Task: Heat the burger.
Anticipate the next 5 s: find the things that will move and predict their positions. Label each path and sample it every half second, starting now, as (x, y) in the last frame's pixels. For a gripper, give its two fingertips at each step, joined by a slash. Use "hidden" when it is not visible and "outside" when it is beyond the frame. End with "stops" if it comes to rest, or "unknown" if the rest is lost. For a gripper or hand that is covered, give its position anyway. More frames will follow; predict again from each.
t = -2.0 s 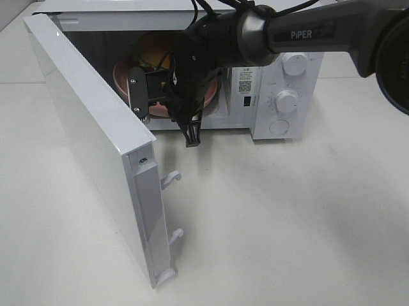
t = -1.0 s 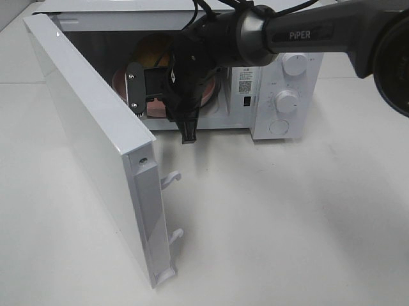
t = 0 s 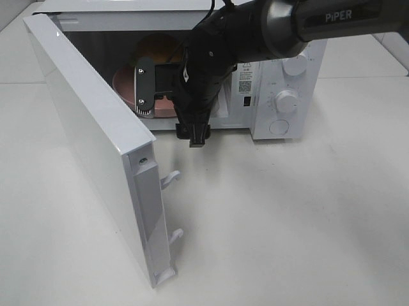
right gripper: (183, 80)/(182, 132) (201, 78)/(198, 130) (222, 78)/(217, 129) (271, 84)/(257, 134) (336, 95)/(313, 141) outside outside outside outside outside outside

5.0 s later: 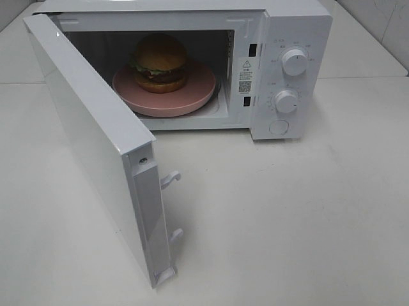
white microwave door: (104, 142) (104, 142) (104, 142) (104, 142) (104, 142) (104, 142) (104, 142) (104, 142) (104, 141) (105, 141) (110, 136)
left gripper: outside outside outside outside outside outside outside outside (7, 111)/(11, 117) (41, 112)/(44, 118) (76, 111)/(79, 116)

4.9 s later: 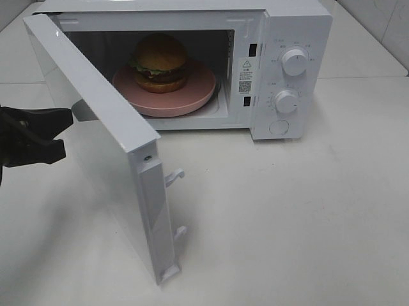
white microwave door: (107, 140) (125, 121) (143, 103) (152, 91) (153, 85) (154, 80) stops
left gripper: (68, 113)/(72, 119) (105, 100)/(108, 105) (141, 87)/(145, 92) (171, 78)/(175, 82) (196, 70)/(201, 74) (216, 68)/(222, 70) (216, 83)/(224, 87) (217, 99)/(226, 103) (184, 106)/(195, 111) (101, 101)/(114, 107) outside

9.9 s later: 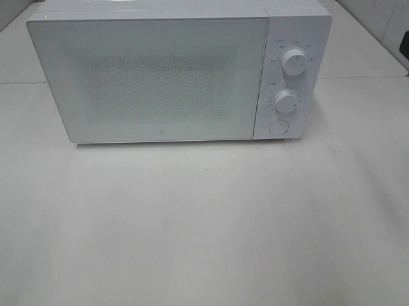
right gripper: (408, 35)/(402, 47) (389, 49)/(381, 57) (360, 68)/(351, 74) (322, 93)/(314, 95) (318, 98)/(300, 100) (313, 103)/(287, 104) (307, 103)/(273, 104) (302, 95)/(263, 95) (303, 96)/(264, 96) (303, 99)/(265, 100) (299, 100)/(271, 100)

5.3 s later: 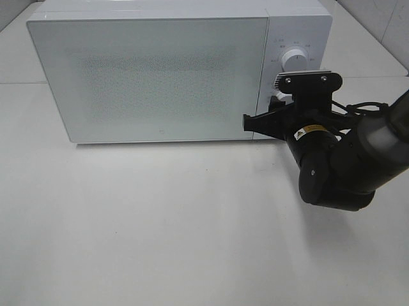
right gripper: (297, 100)/(274, 100) (296, 103)/(275, 98) (292, 111)/(280, 93) (285, 112)/(286, 91) (281, 112)/(289, 91) (281, 112)/(289, 91) (281, 114)/(289, 91) (282, 123)/(291, 91) (295, 137)/(303, 98) (298, 98)/(298, 54) (280, 100)/(297, 75)

